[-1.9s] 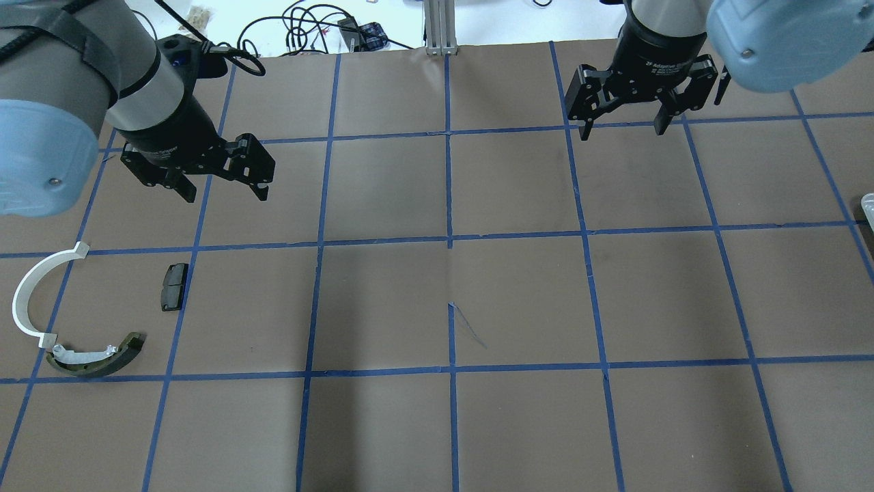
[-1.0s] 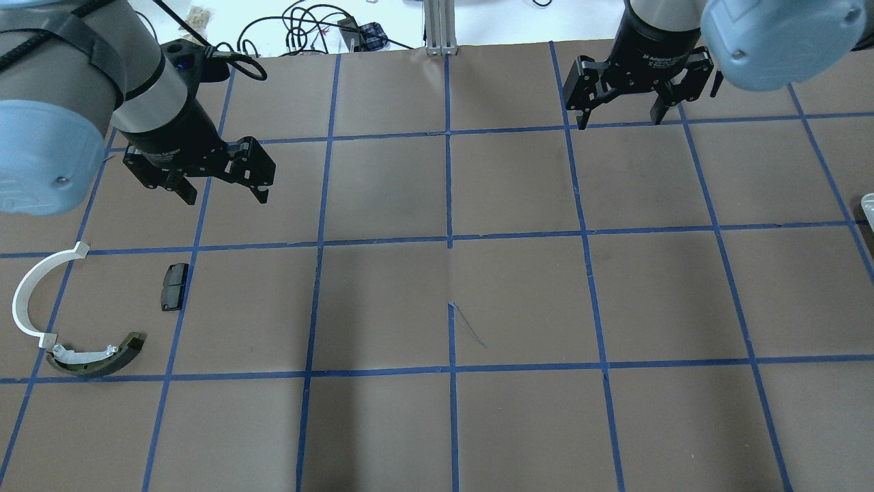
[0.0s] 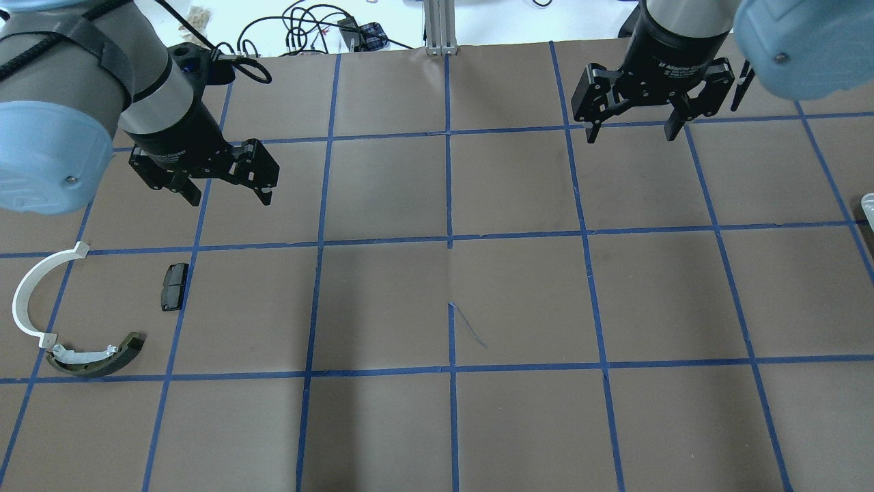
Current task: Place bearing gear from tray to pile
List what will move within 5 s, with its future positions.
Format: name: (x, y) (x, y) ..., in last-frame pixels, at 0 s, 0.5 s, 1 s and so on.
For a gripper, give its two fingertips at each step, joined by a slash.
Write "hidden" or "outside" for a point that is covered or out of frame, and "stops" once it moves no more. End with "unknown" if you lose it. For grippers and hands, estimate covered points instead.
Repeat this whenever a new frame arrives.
robot's right gripper: (592, 137)/(665, 135) (609, 132)/(683, 130) (713, 113)/(786, 110) (835, 119)/outside outside outside outside outside outside outside outside

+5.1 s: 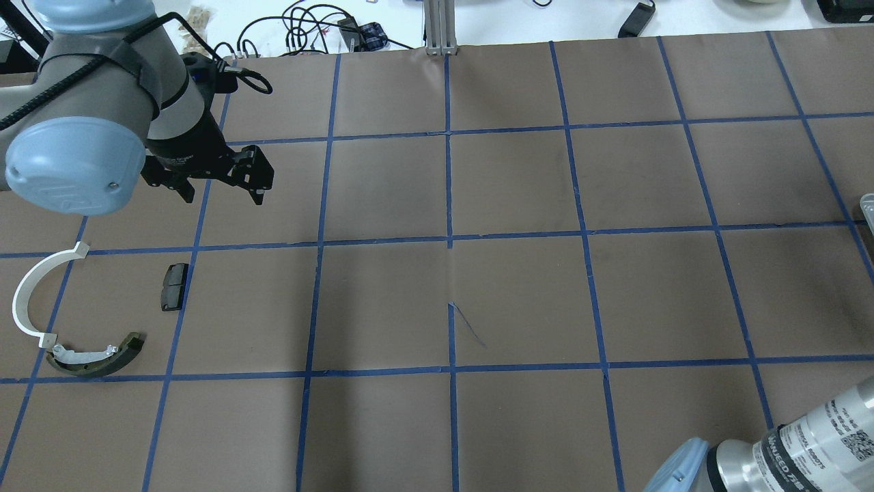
small black bearing gear: hidden hidden (792, 171) (655, 179) (524, 212) (446, 245) (423, 264) (420, 270) stops
robot's left gripper: (195, 198)/(258, 199) (195, 197)/(258, 198) (195, 196)/(258, 198) (206, 192)/(269, 192) (207, 199)/(271, 198) (208, 213)/(271, 212) (209, 215)/(271, 213) (228, 219)/(288, 218) (290, 226)/(347, 228) (365, 247)/(417, 251) (388, 268)/(435, 271)
robot's right gripper: outside outside (799, 167)/(812, 163) (651, 164)/(663, 160) (511, 205)/(524, 203) (436, 252)/(449, 252) (415, 265)/(434, 266) (440, 217)/(488, 215) (545, 170)/(598, 161) (689, 151)/(742, 132) (827, 174)/(868, 145)

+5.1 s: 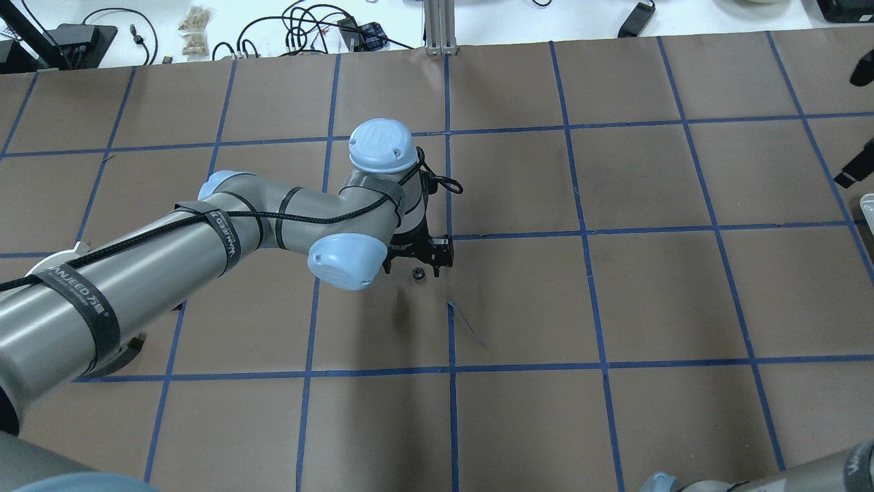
small black bearing gear: (418, 273) (418, 273) (417, 272) (411, 259) (333, 242) (224, 223) (138, 242) (127, 278) (126, 289) stops
robot's left gripper: (390, 269)/(436, 271) (404, 270)/(440, 273) (412, 273)/(432, 274) (413, 266)/(425, 267) (346, 211)/(358, 212) (213, 193)/(225, 192) (134, 243)/(146, 242) (125, 278)/(136, 277) (123, 289)/(133, 288) (109, 287)/(142, 283) (89, 264)/(132, 258)
robot's right gripper: (844, 181)/outside outside outside outside outside outside outside outside outside outside outside

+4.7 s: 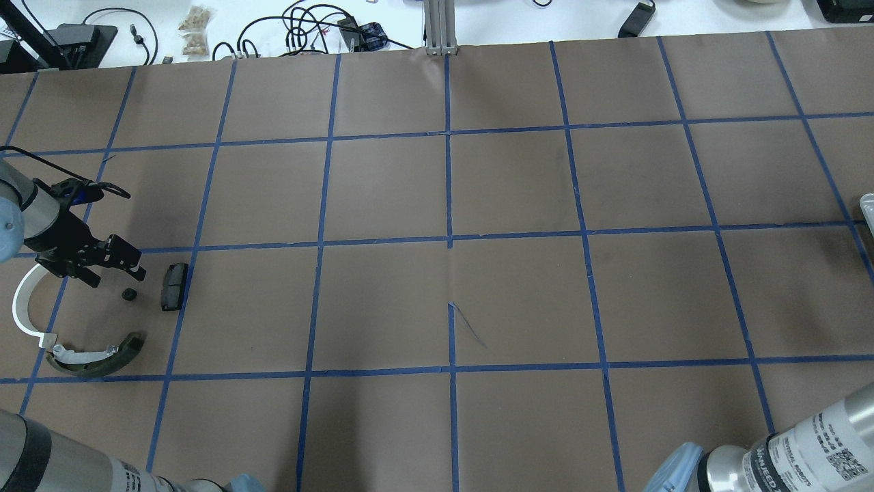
small black bearing gear: hidden hidden hidden (607, 173) (487, 213) (421, 252) (417, 270) stops
robot's left gripper: (103, 284)/(142, 278) (85, 248)/(129, 242) (108, 212)/(156, 206) (117, 208)/(167, 203) (120, 210)/(169, 205) (128, 209)/(177, 204) (161, 203)/(209, 202) (229, 198)/(277, 200) (320, 205)/(370, 206) (381, 235)/(429, 236) (392, 269)/(440, 270)
robot's right gripper: outside outside (783, 180)/(789, 171) (601, 173)/(612, 166) (470, 221)/(483, 217) (413, 258)/(426, 258) (403, 259)/(429, 259) (435, 203)/(487, 204) (540, 150)/(603, 151) (585, 150)/(656, 149) (588, 152)/(660, 149)

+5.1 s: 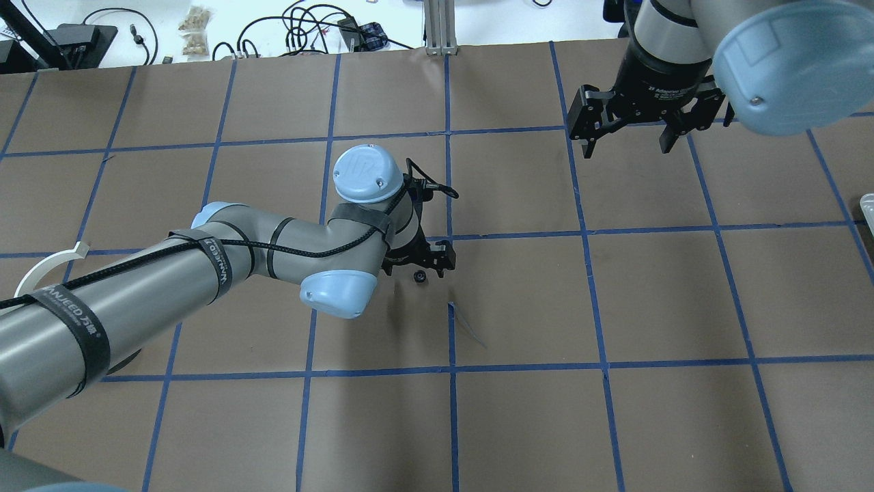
small black bearing gear: (419, 276) (419, 276) (419, 275) (411, 265) (336, 235) (213, 242) (122, 265) (105, 285) (108, 293) (113, 298) (113, 298)
robot's left gripper: (393, 270)/(439, 272) (402, 272)/(435, 274) (412, 274)/(425, 275) (405, 264)/(417, 265) (330, 226)/(341, 225) (202, 223)/(213, 222) (115, 266)/(125, 265) (99, 287)/(109, 285) (105, 293)/(115, 291) (95, 292)/(122, 288) (85, 246)/(131, 241)

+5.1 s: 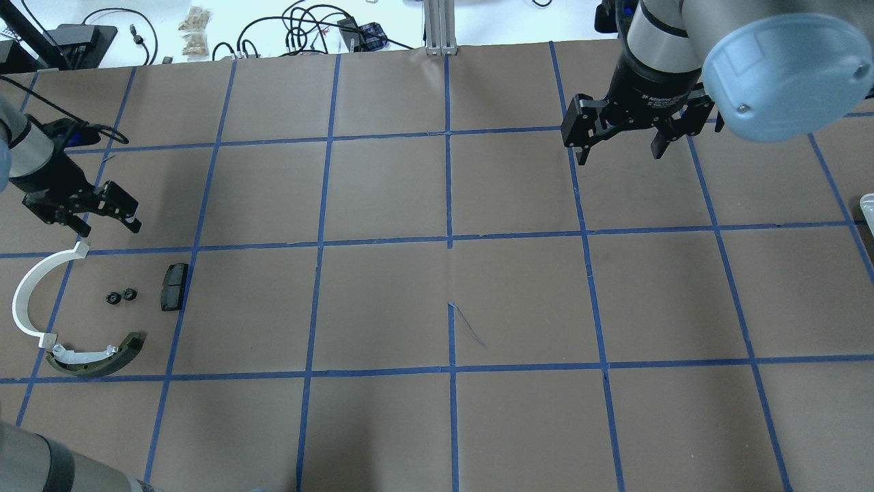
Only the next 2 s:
robot's left gripper: (91, 235)/(137, 231) (155, 179)/(208, 183) (236, 172)/(294, 183) (247, 183)/(310, 193) (196, 190)/(260, 198)
robot's right gripper: (582, 159)/(652, 154) (585, 159)/(654, 153) (587, 156)/(657, 150) (595, 149)/(667, 143) (596, 150)/(669, 144)

